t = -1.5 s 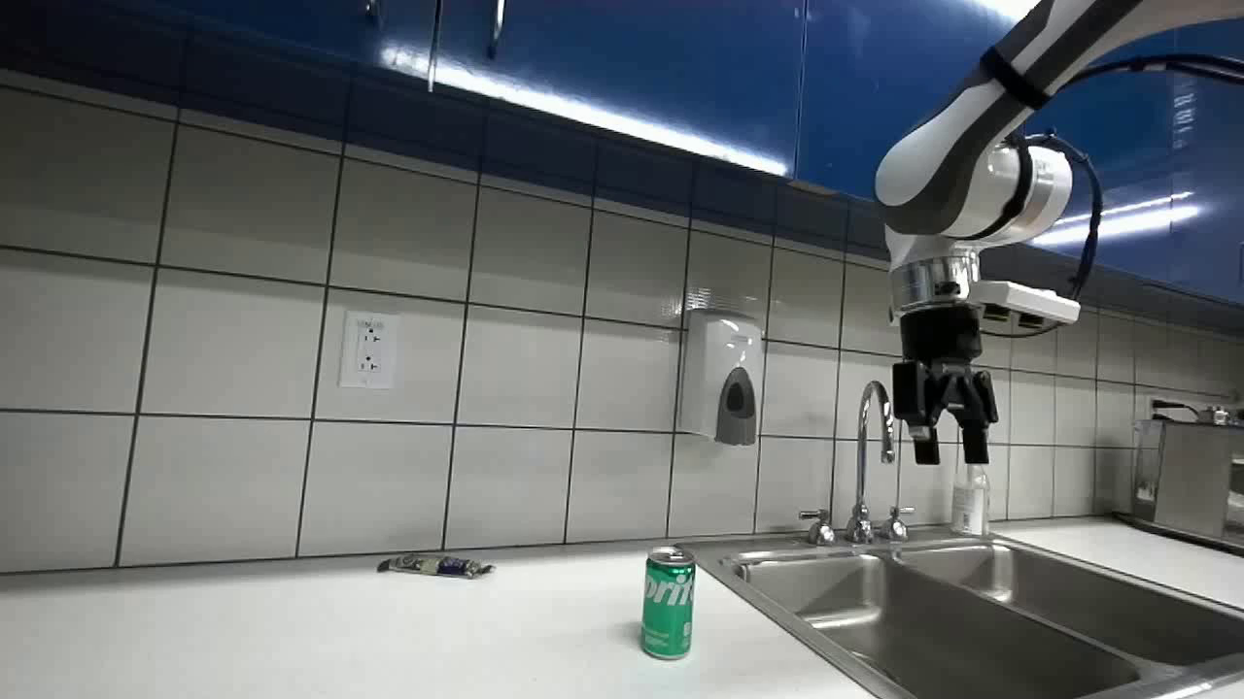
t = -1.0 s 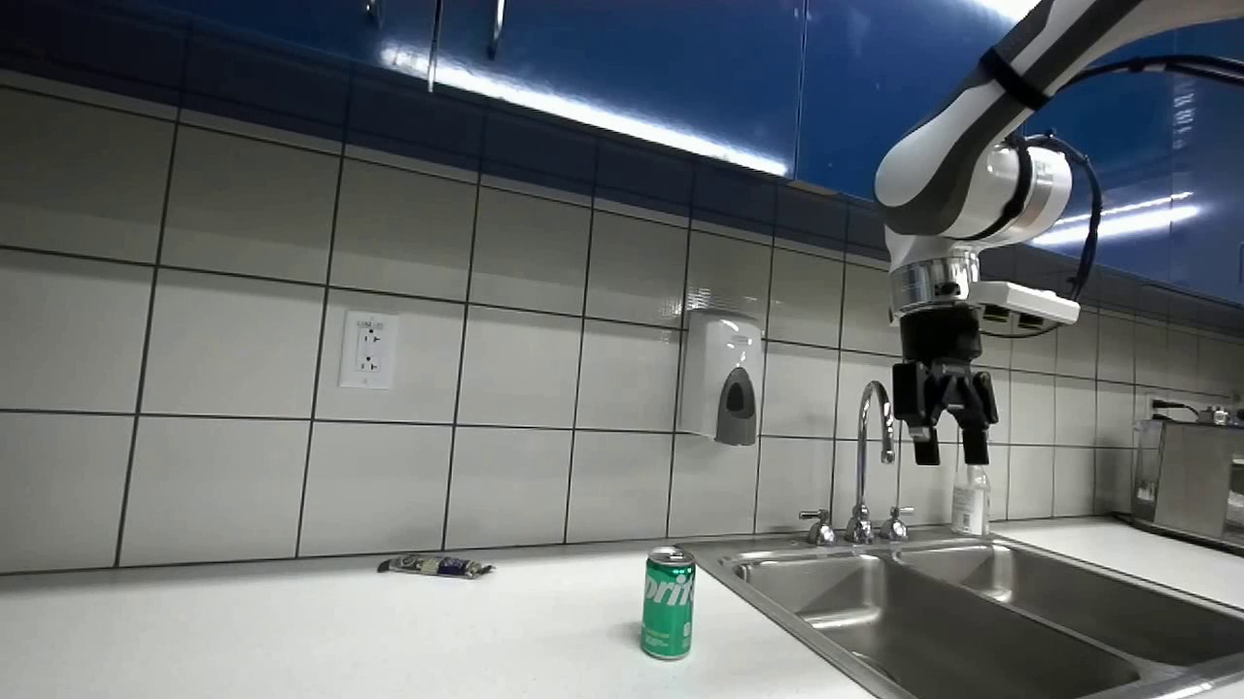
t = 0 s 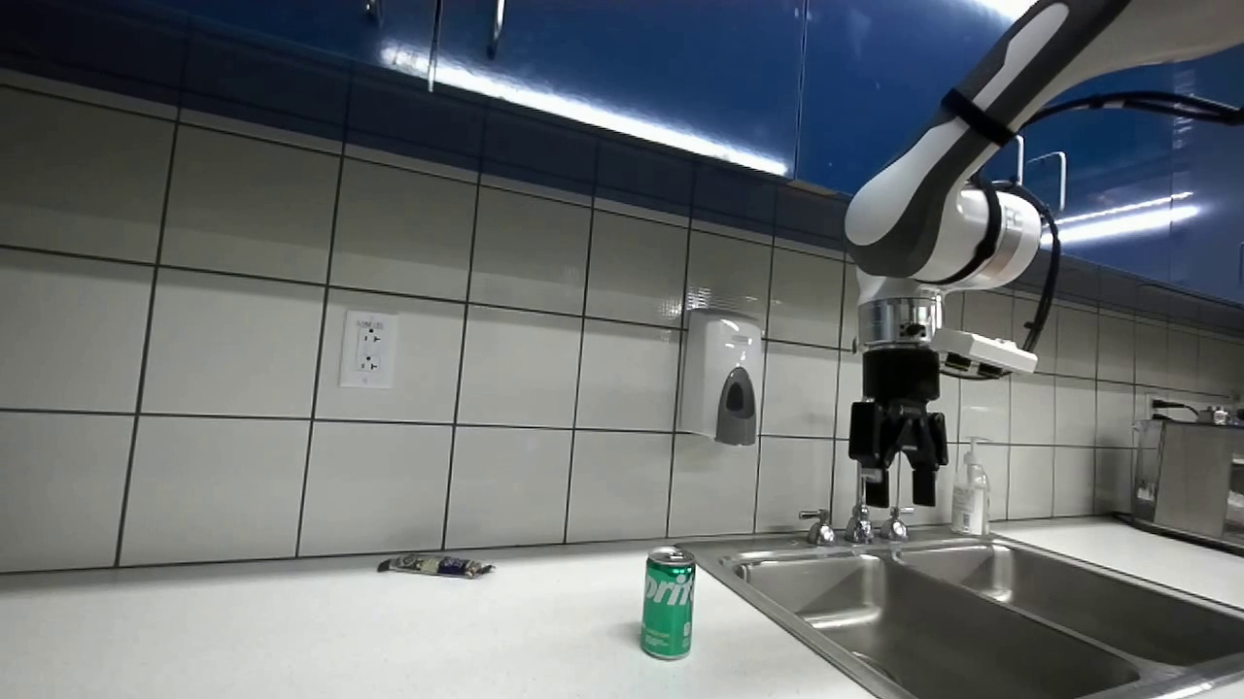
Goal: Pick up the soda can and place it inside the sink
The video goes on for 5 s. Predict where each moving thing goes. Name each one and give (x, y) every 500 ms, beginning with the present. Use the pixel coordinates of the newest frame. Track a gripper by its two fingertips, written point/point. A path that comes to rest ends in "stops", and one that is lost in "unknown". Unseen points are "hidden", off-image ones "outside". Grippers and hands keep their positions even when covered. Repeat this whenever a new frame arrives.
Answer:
green Sprite soda can: (669, 604) (669, 604) (669, 604) (669, 604) (669, 604) (669, 604) (665, 600) (665, 598) (678, 568) (691, 535) (726, 524)
gripper: (921, 504)/(882, 507) (861, 519)/(832, 524) (820, 537)/(797, 550) (776, 574)/(753, 595) (724, 582)/(698, 608) (690, 585)/(663, 613) (671, 594)/(651, 616) (669, 593)/(649, 614) (681, 571)/(659, 587) (696, 536)/(673, 548) (733, 528)/(708, 538)

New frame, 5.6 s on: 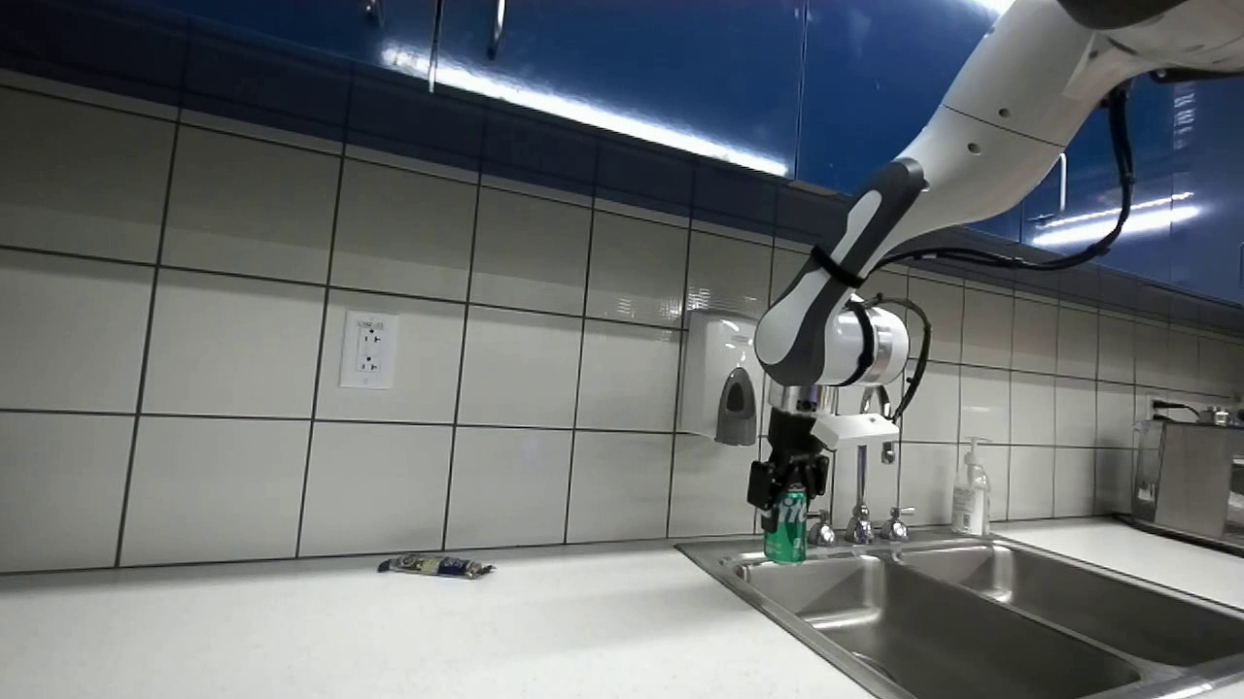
green Sprite soda can: (785, 522) (839, 524) (888, 535) (928, 564) (945, 610) (947, 650) (947, 679) stops
gripper: (794, 524)/(769, 533) (849, 521)/(823, 530) (900, 533)/(872, 541) (937, 562)/(908, 571) (951, 605)/(923, 616) (954, 647)/(926, 657) (956, 683)/(928, 693) (955, 687)/(926, 697) (958, 683)/(924, 696) (952, 657)/(913, 672) (928, 595)/(891, 608)

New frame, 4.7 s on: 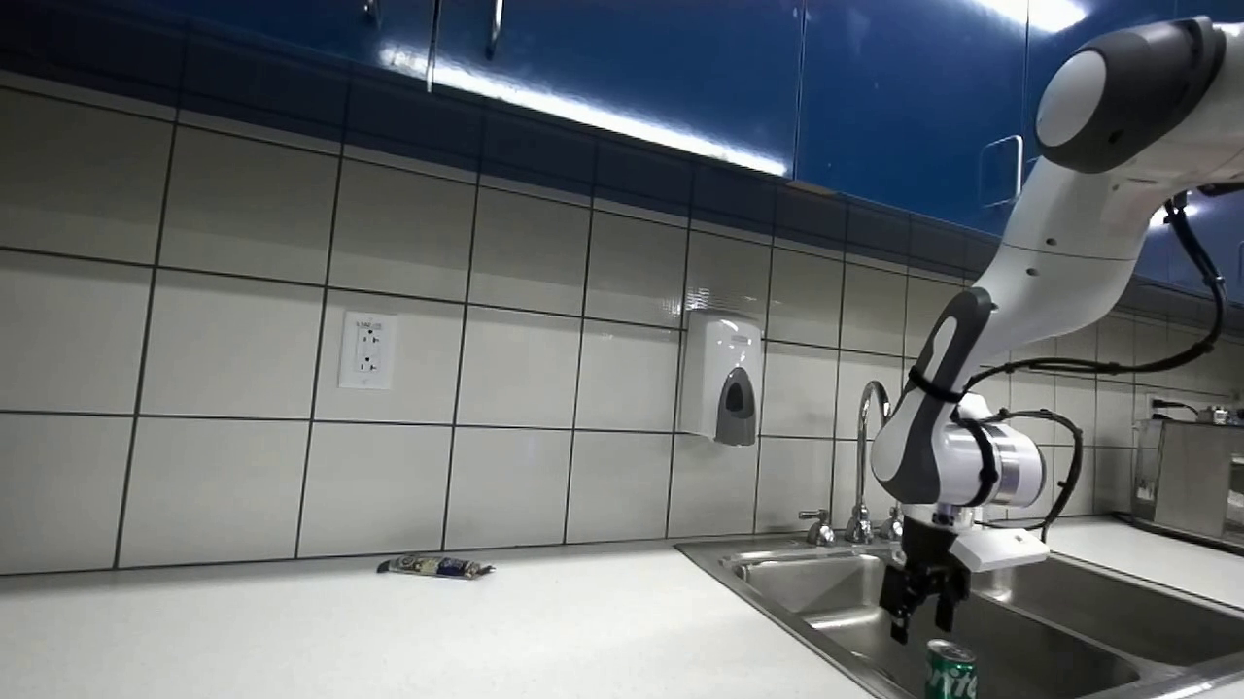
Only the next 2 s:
gripper: (940, 629)/(902, 643) (924, 571)/(887, 584) (916, 537)/(881, 549) (914, 533)/(880, 543) (936, 541)/(906, 550)

